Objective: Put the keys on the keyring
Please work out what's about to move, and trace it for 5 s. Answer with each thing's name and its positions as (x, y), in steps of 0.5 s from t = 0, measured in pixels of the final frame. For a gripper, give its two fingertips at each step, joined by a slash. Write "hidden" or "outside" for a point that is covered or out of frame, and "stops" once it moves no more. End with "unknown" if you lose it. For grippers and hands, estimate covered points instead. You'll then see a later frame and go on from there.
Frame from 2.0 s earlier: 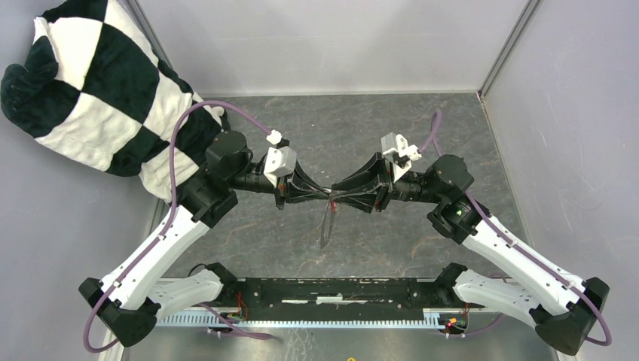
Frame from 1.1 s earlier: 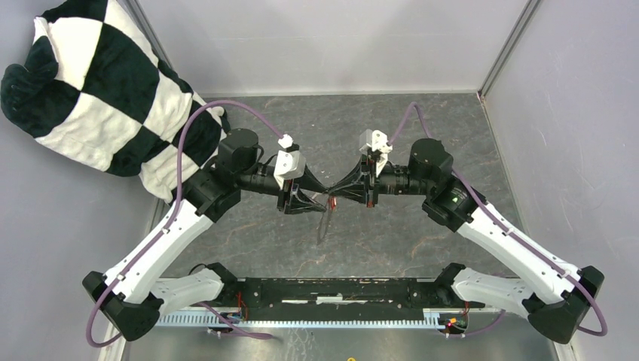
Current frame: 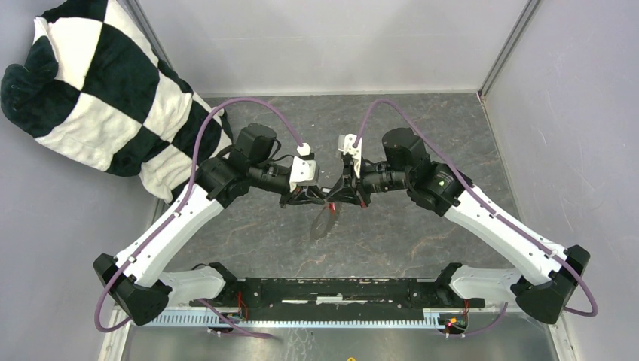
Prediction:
flat metal keyring plate: (324, 218) (323, 215) (323, 211) (332, 194) (333, 192) (334, 194) (334, 197) stops
key with red tag: (332, 205) (327, 207) (330, 200) (334, 179) (336, 176) (338, 179) (340, 183) (337, 187) stops
robot's left gripper: (325, 199)/(325, 202) (325, 202)/(325, 202) (327, 197)/(327, 197) (332, 175)/(332, 175) (332, 173)/(332, 173) (332, 173)/(332, 173) (332, 175)/(332, 175) (332, 177)/(332, 177) stops
robot's right gripper: (327, 198)/(327, 198) (323, 199)/(323, 199) (338, 194)/(342, 179) (337, 194)/(342, 176) (334, 181)/(339, 168) (339, 171)/(339, 171) (341, 179)/(341, 179) (341, 176)/(345, 162) (339, 190)/(343, 171) (335, 193)/(337, 184) (337, 182)/(337, 182)

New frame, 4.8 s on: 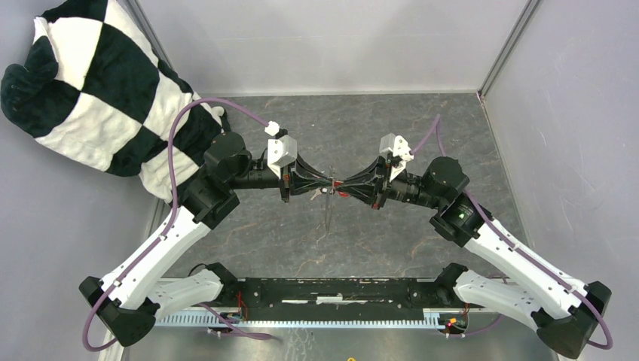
flat metal keyring plate: (329, 200) (332, 197) (331, 187) (326, 172) (322, 165) (317, 175) (310, 182) (310, 182) (310, 181) (311, 202) (312, 214)
key with red tag: (340, 189) (338, 187) (335, 177) (330, 160) (333, 157) (323, 165) (317, 170) (319, 170) (321, 170) (321, 200) (324, 219)
robot's left gripper: (332, 182)/(332, 182) (332, 183)/(332, 183) (328, 163)/(328, 163) (324, 153)/(324, 153) (317, 145)/(330, 169) (301, 178)/(300, 213) (304, 200)/(296, 222) (306, 207)/(303, 211) (306, 207)/(306, 207) (309, 205)/(309, 205) (311, 214)/(311, 214)
robot's right gripper: (337, 184)/(337, 184) (335, 183)/(336, 179) (344, 189)/(357, 164) (321, 196)/(332, 177) (330, 175)/(330, 175) (328, 185)/(328, 185) (322, 189)/(322, 189) (322, 191)/(322, 191) (322, 193)/(325, 192) (335, 194)/(342, 174) (342, 207)/(341, 169)

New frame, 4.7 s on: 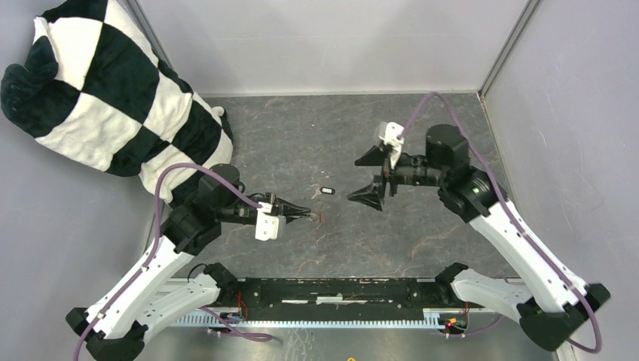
flat metal keyring plate: (312, 214) (313, 213) (315, 207) (320, 194) (313, 196) (309, 196) (310, 196) (306, 206) (305, 240) (309, 266) (308, 266)
key with red tag: (321, 216) (326, 221) (328, 225) (327, 228) (324, 224) (320, 220) (321, 220) (316, 229) (313, 240) stops
robot's left gripper: (310, 213)/(310, 213) (313, 214)/(313, 214) (314, 190)/(312, 219) (300, 170)/(305, 198) (299, 169)/(302, 181) (297, 167)/(298, 172) (299, 173)/(299, 173) (303, 174)/(303, 174) (311, 187)/(311, 187) (302, 225)/(299, 236) (298, 235)/(293, 245)
robot's right gripper: (348, 195)/(354, 164) (325, 229)/(320, 196) (324, 204)/(324, 204) (320, 182)/(320, 182) (305, 179)/(305, 179) (304, 182)/(304, 182) (305, 183)/(305, 183) (304, 184)/(307, 181) (315, 183)/(324, 171) (338, 249)/(353, 233) (332, 262)/(344, 251)

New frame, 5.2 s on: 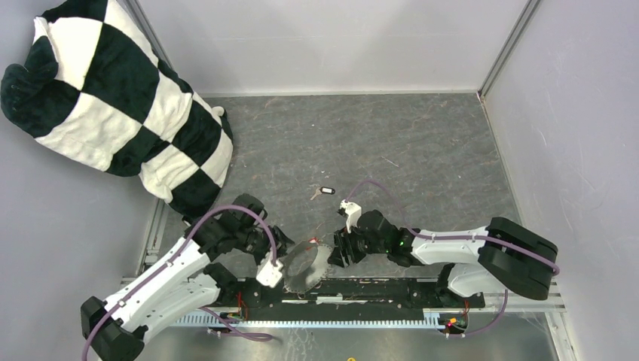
flat metal keyring plate: (308, 266) (306, 267) (308, 261) (315, 246) (319, 239) (319, 237) (320, 236) (323, 234) (326, 229) (328, 227) (332, 222)
key with red tag: (313, 239) (313, 241) (303, 234) (309, 225) (313, 220) (314, 218) (313, 218) (313, 219) hidden hidden hidden
robot's left gripper: (294, 245)/(288, 253) (287, 268)/(279, 273) (298, 268)/(290, 273) (303, 246)/(297, 252) (302, 246)/(296, 252) (309, 242)/(304, 247) (309, 247)/(302, 253) (322, 259)/(312, 269) (323, 258)/(318, 270) (325, 255)/(324, 267) (324, 258)/(324, 258)
robot's right gripper: (329, 261)/(339, 253) (327, 262)/(334, 256) (320, 243)/(328, 239) (329, 232)/(342, 223) (337, 252)/(350, 245) (330, 242)/(340, 239) (342, 236)/(342, 236) (343, 236)/(343, 236) (345, 235)/(345, 235) stops

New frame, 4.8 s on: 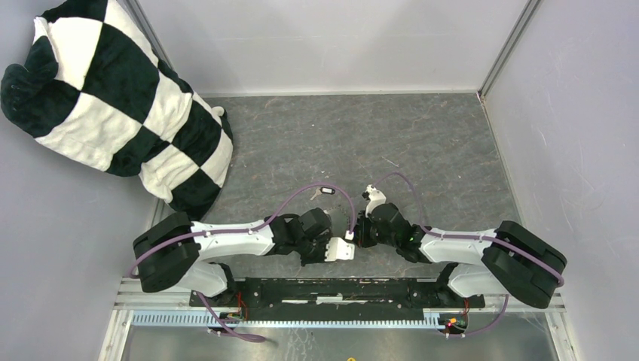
flat metal keyring plate: (329, 225) (335, 220) (330, 225) (328, 224) (334, 237) (337, 230) (341, 224) (343, 223) (343, 226) stops
key with red tag: hidden hidden (342, 242) (328, 256) (331, 270) (344, 254) (357, 238) (358, 236) (354, 242) (350, 247) (346, 251)
robot's left gripper: (324, 260)/(324, 261) (325, 242)/(325, 242) (333, 225)/(333, 225) (342, 220)/(342, 220) (346, 219)/(346, 219) (347, 214)/(347, 214) (346, 211)/(346, 211) (346, 211)/(344, 224) (340, 213)/(339, 221) stops
robot's right gripper: (348, 236)/(348, 236) (343, 233)/(352, 229) (346, 223)/(358, 201) (345, 225)/(352, 198) (346, 218)/(346, 212) (346, 219)/(348, 207) (346, 211)/(346, 211) (350, 209)/(350, 209) (350, 215)/(350, 215) (345, 216)/(345, 216) (342, 218)/(342, 218)

